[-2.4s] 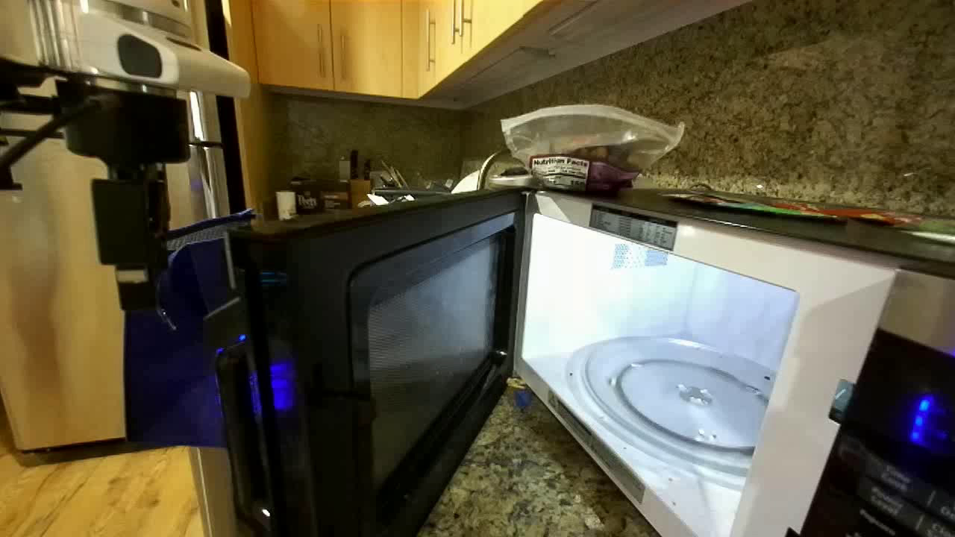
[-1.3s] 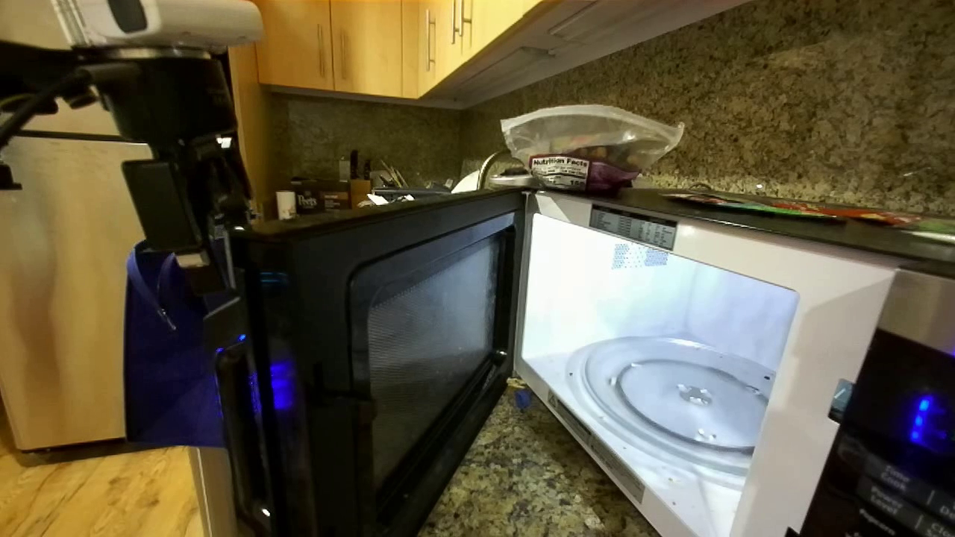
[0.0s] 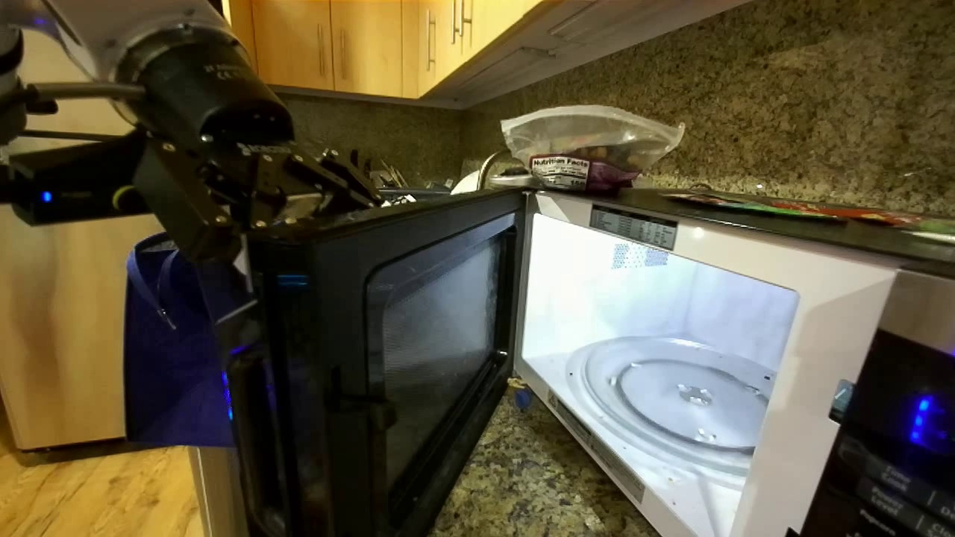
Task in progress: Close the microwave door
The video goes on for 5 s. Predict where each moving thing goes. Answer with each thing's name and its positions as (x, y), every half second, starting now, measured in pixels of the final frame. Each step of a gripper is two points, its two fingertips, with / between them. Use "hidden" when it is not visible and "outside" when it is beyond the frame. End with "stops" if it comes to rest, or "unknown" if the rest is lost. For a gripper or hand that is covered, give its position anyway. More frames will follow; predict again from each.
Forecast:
black and steel microwave door: (385, 359) (482, 361) (580, 363) (645, 364) stops
black two-finger robot gripper: (264, 304)/(385, 210) (358, 308)/(436, 232) (451, 311)/(487, 253) (525, 307)/(527, 263) (558, 290)/(545, 251) (592, 272)/(562, 240) (615, 262)/(577, 234) (619, 265)/(582, 236) (619, 269)/(597, 241) (614, 271)/(610, 249) (616, 265)/(603, 229)

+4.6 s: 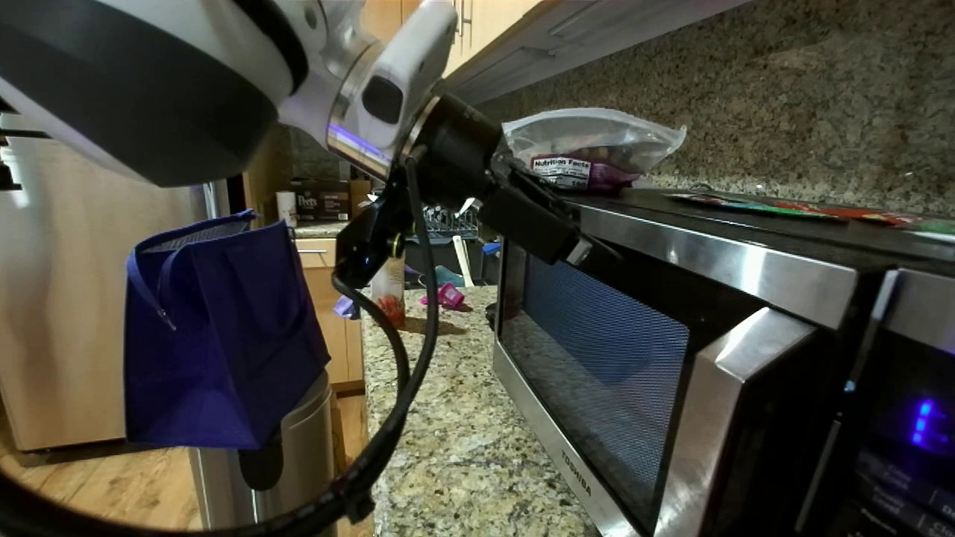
black two-finger robot gripper: (613, 272)/(612, 251) (616, 263)/(601, 224) (615, 308)/(599, 250) (652, 319)/(620, 254) (685, 333)/(636, 260) (683, 333)/(628, 261) (675, 341)/(622, 269) (575, 345)/(530, 282) (469, 314)/(451, 286) (457, 314)/(440, 287) (445, 362)/(430, 318)

